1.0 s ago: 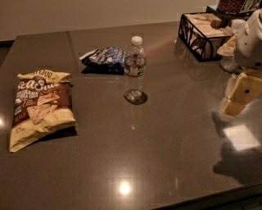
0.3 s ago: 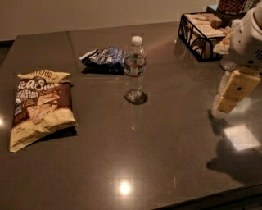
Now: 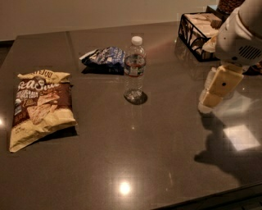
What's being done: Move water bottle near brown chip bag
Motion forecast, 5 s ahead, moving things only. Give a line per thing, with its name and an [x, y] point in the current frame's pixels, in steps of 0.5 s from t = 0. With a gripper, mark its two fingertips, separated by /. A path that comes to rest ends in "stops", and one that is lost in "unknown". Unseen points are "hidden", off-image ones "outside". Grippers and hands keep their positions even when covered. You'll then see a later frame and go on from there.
clear plastic water bottle: [135, 71] [135, 71] [135, 71] [135, 71] [135, 71] [134, 70] [133, 70] [128, 68] [115, 63] [101, 67] [93, 73]
robot gripper: [203, 110]/[203, 48] [183, 101]/[188, 48] [164, 90]/[174, 45] [151, 81]/[164, 41] [138, 77]/[152, 40] [134, 74]/[145, 46] [129, 71]/[138, 52] [121, 67]/[129, 55] [108, 63]/[115, 52] [93, 68]/[100, 56] [85, 74]/[92, 62]

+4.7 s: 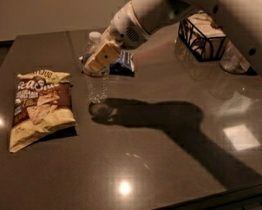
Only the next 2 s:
clear plastic water bottle: [96, 69] [92, 76] [88, 80] [86, 82] [85, 82]
robot gripper: [88, 70]/[95, 58] [84, 76]/[91, 64] [80, 81]/[87, 68] [77, 83]/[85, 69] [76, 83]/[85, 66]

